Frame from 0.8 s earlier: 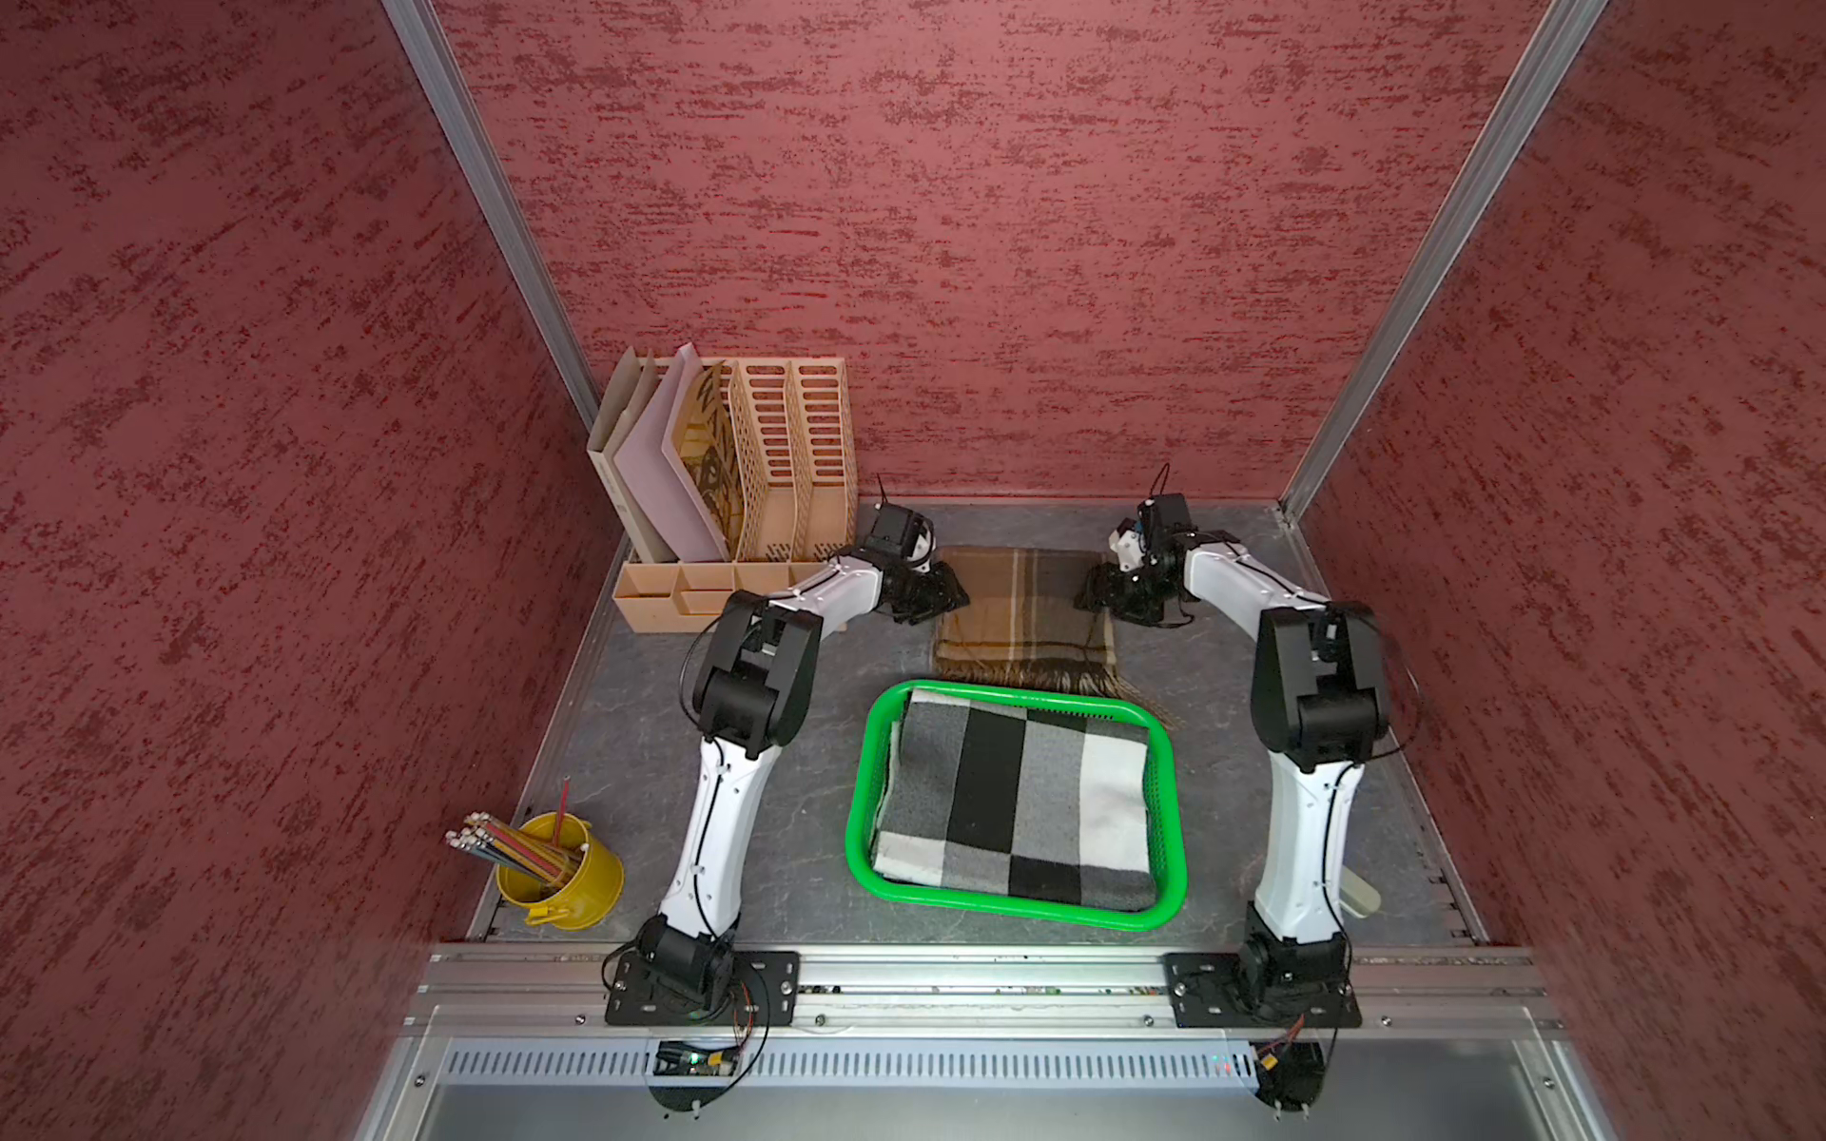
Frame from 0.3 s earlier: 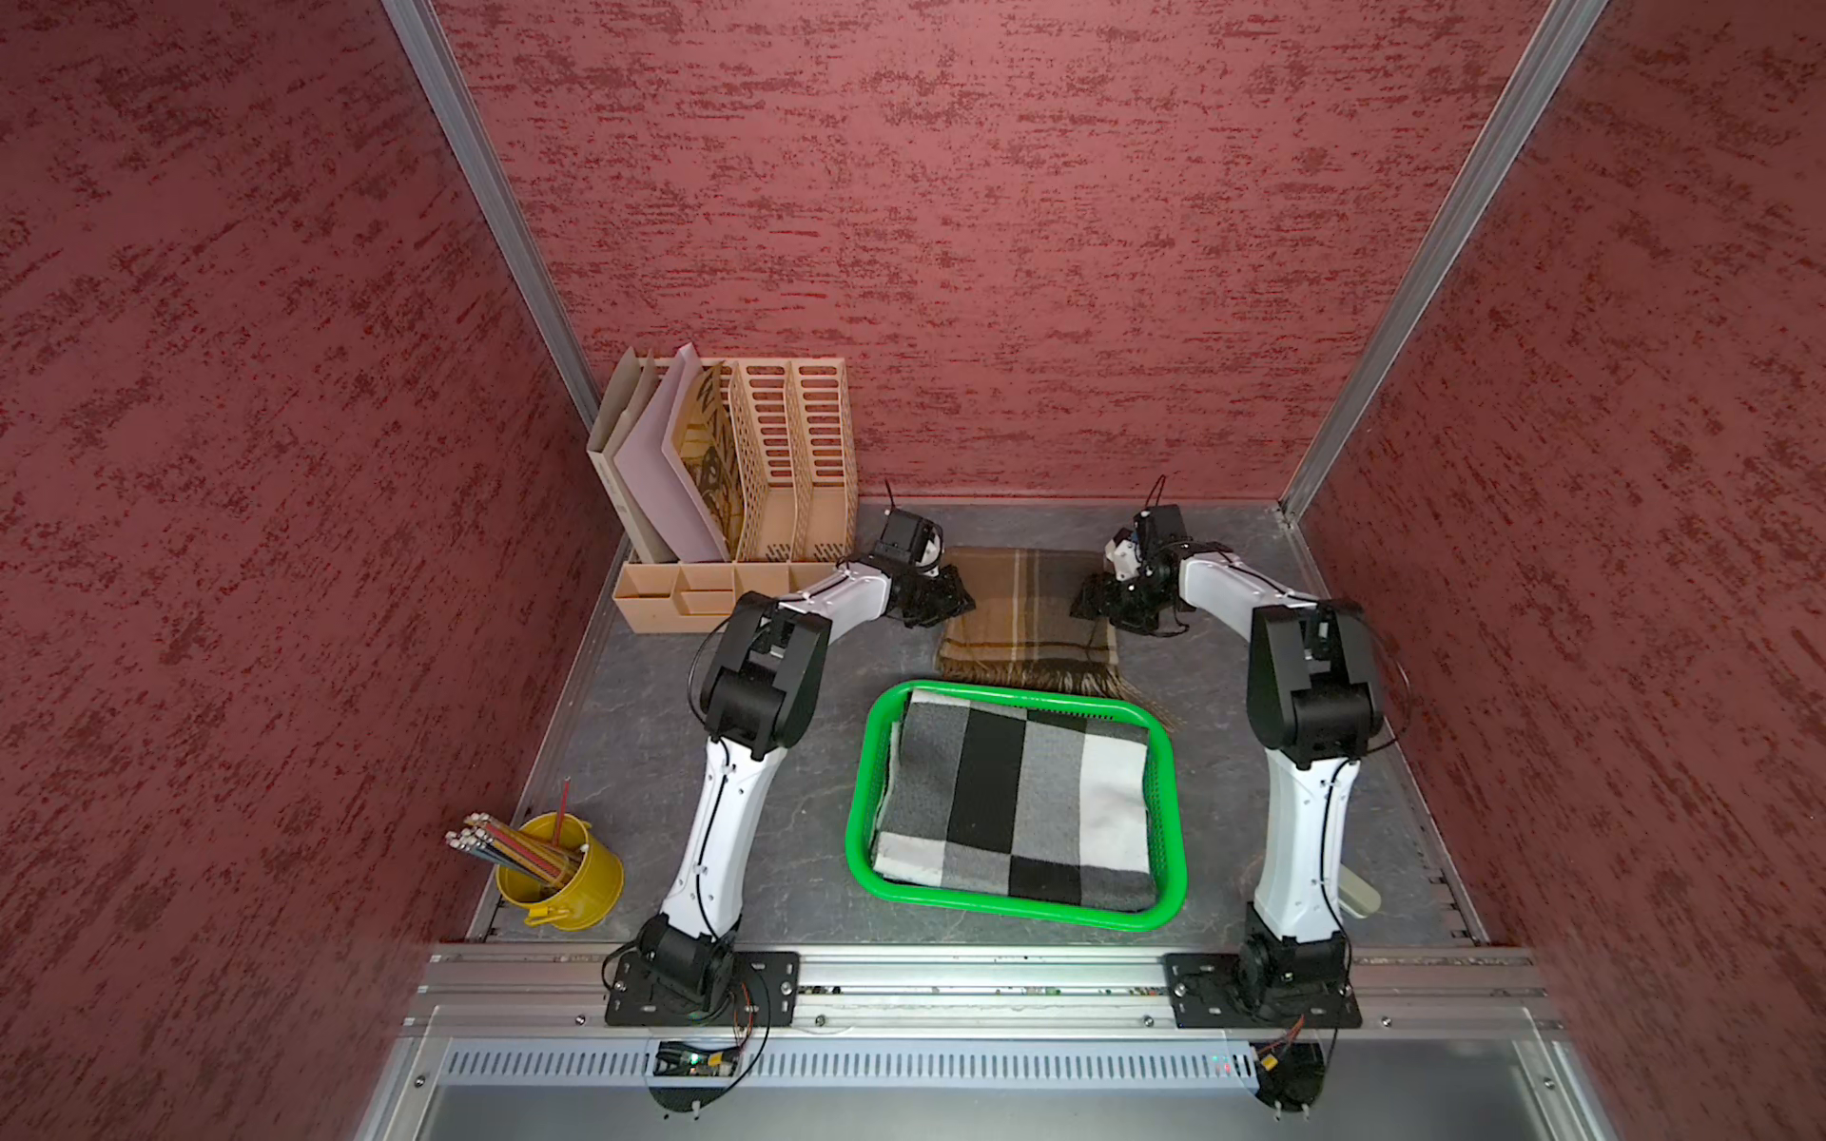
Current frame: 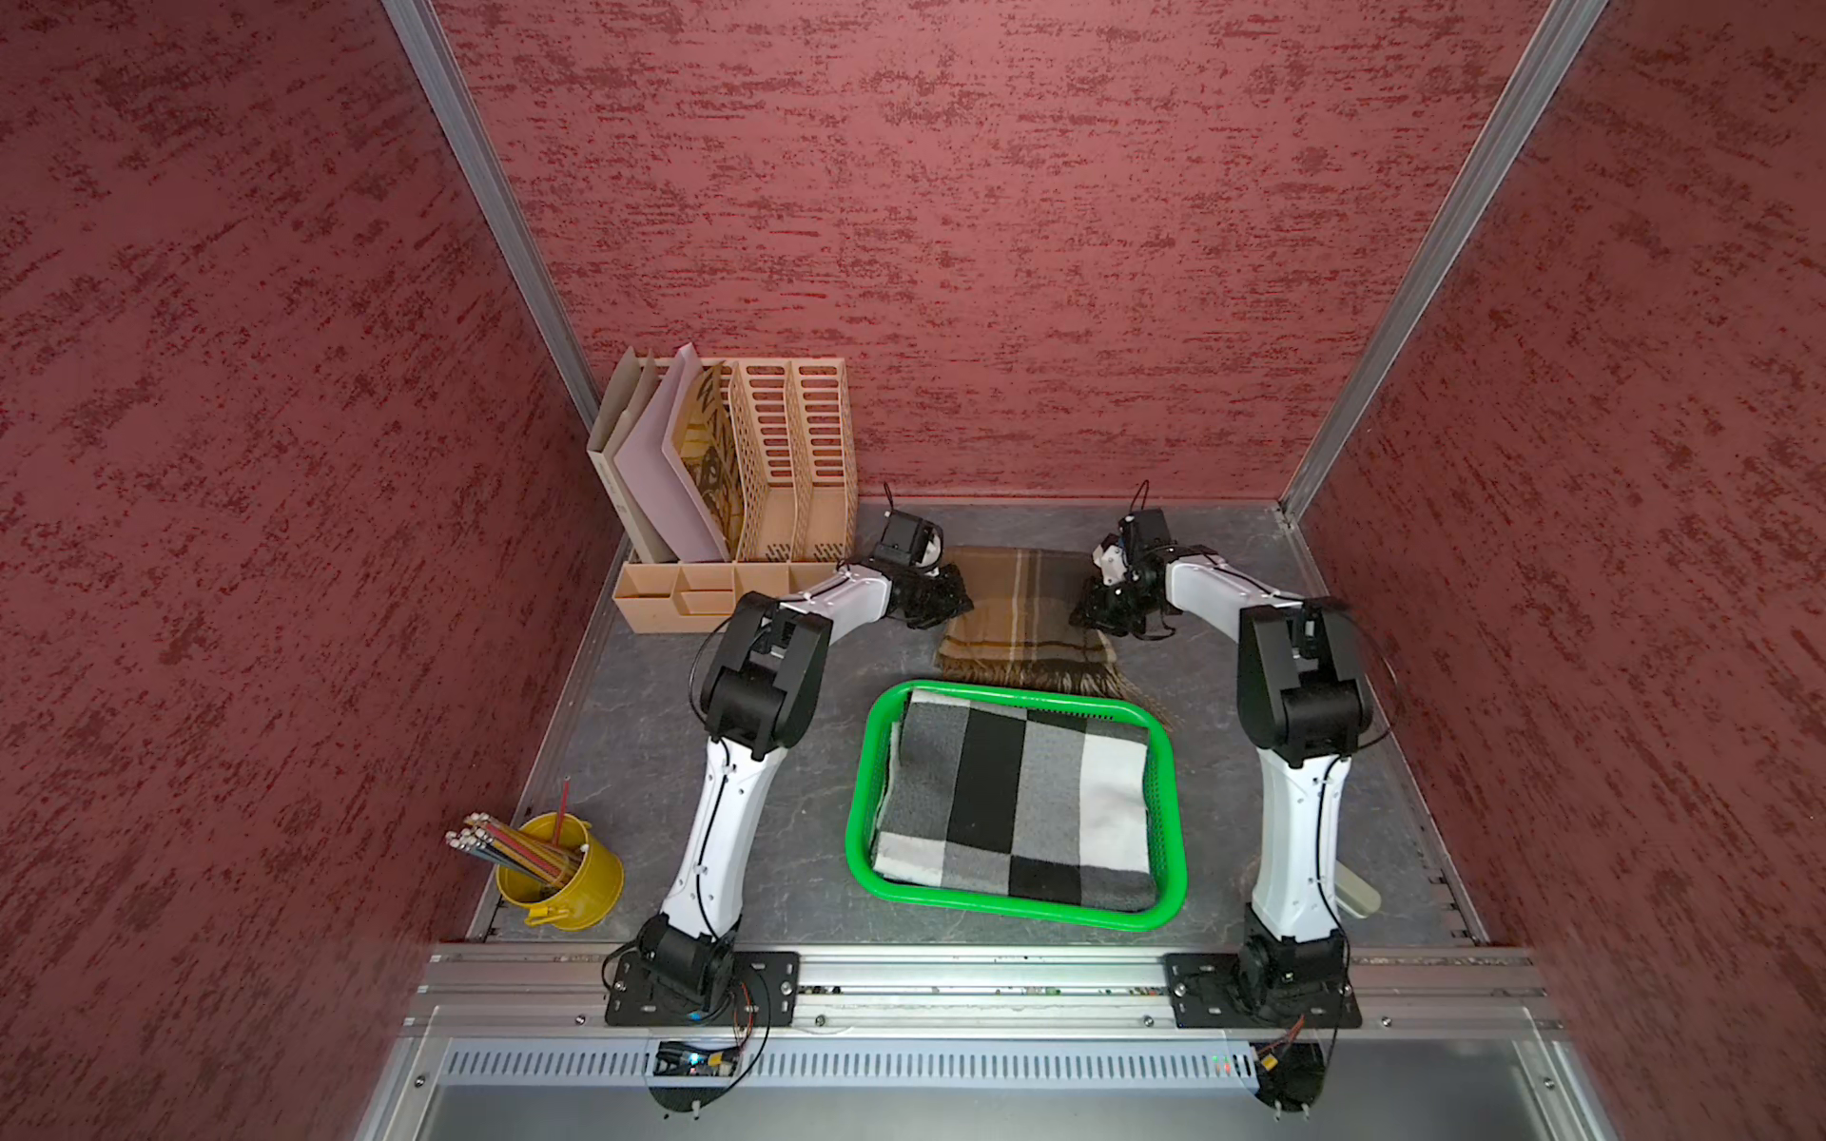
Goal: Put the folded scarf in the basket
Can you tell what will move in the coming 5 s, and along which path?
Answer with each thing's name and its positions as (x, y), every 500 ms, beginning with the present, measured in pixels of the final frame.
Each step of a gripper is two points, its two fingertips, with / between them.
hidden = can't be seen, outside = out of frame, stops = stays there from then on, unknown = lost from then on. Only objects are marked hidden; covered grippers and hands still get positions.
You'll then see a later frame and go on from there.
brown plaid folded scarf: (1027, 616) (1029, 609) (1032, 594) (1038, 598) (1041, 665) (1032, 717) (1027, 756) (1025, 778) stops
robot's left gripper: (970, 608)/(973, 606) (971, 600)/(974, 598) (977, 558)/(981, 557) (978, 541)/(981, 540) (970, 629)/(974, 628) (956, 695)/(960, 695) (945, 732)/(950, 732) (937, 756)/(941, 756) (939, 770)/(943, 770) (939, 776)/(943, 776) (902, 762)/(918, 761)
robot's right gripper: (1072, 619)/(1083, 623) (1074, 605)/(1076, 606) (1079, 570)/(1081, 571) (1099, 553)/(1101, 554) (1102, 650)/(1105, 651) (1089, 711)/(1091, 711) (1093, 762)/(1096, 762) (1094, 783)/(1096, 784) (1096, 797)/(1099, 798) (1095, 809)/(1098, 809) (1118, 797)/(1150, 804)

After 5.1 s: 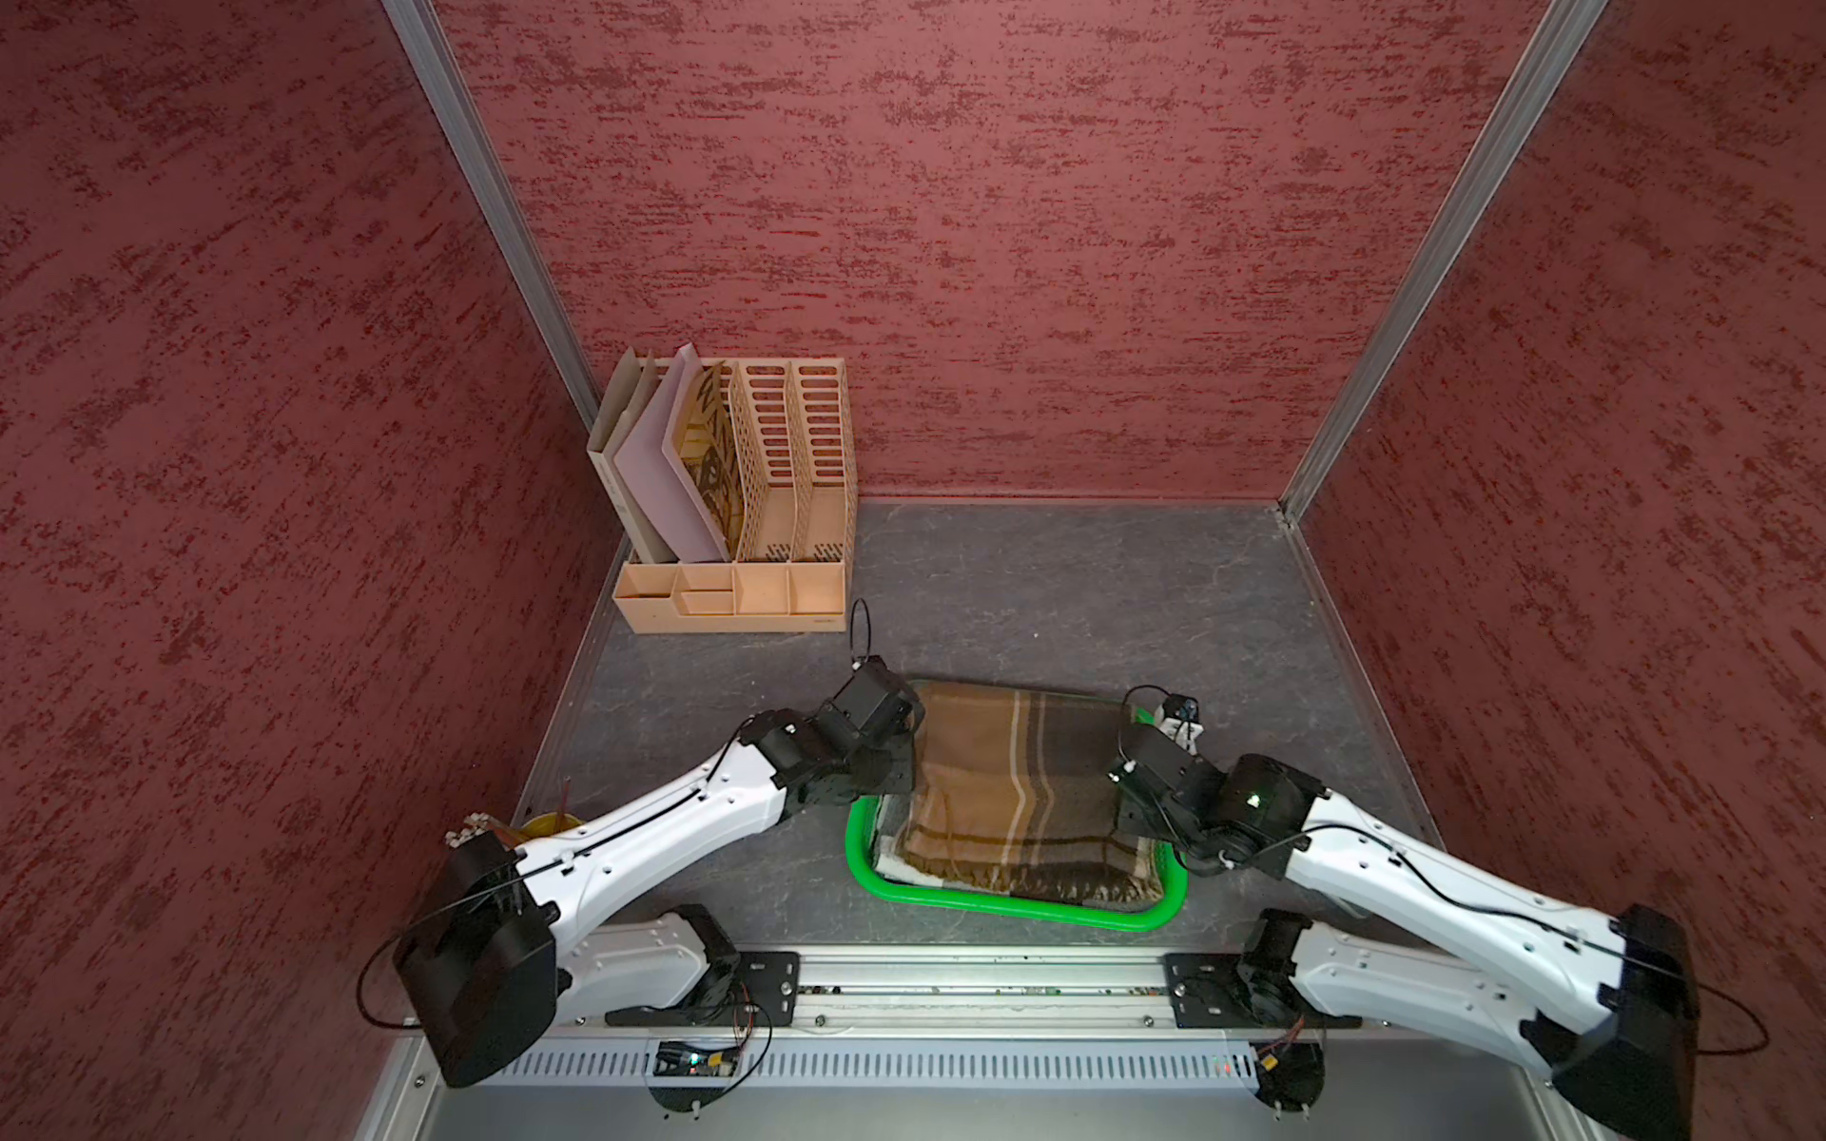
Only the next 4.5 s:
robot's left gripper: (894, 766)/(906, 765) (892, 752)/(912, 752) (937, 773)/(939, 773) (906, 787)/(907, 787) (812, 687)/(870, 659) (716, 668)/(782, 641) (710, 647)/(779, 639) stops
robot's right gripper: (1124, 795)/(1155, 801) (1089, 782)/(1134, 787) (1110, 779)/(1124, 781) (1109, 781)/(1126, 784) (1134, 669)/(1208, 692) (1211, 627)/(1288, 650) (1189, 643)/(1263, 657) (1168, 654)/(1239, 659) (1175, 616)/(1245, 624) (1174, 628)/(1242, 636)

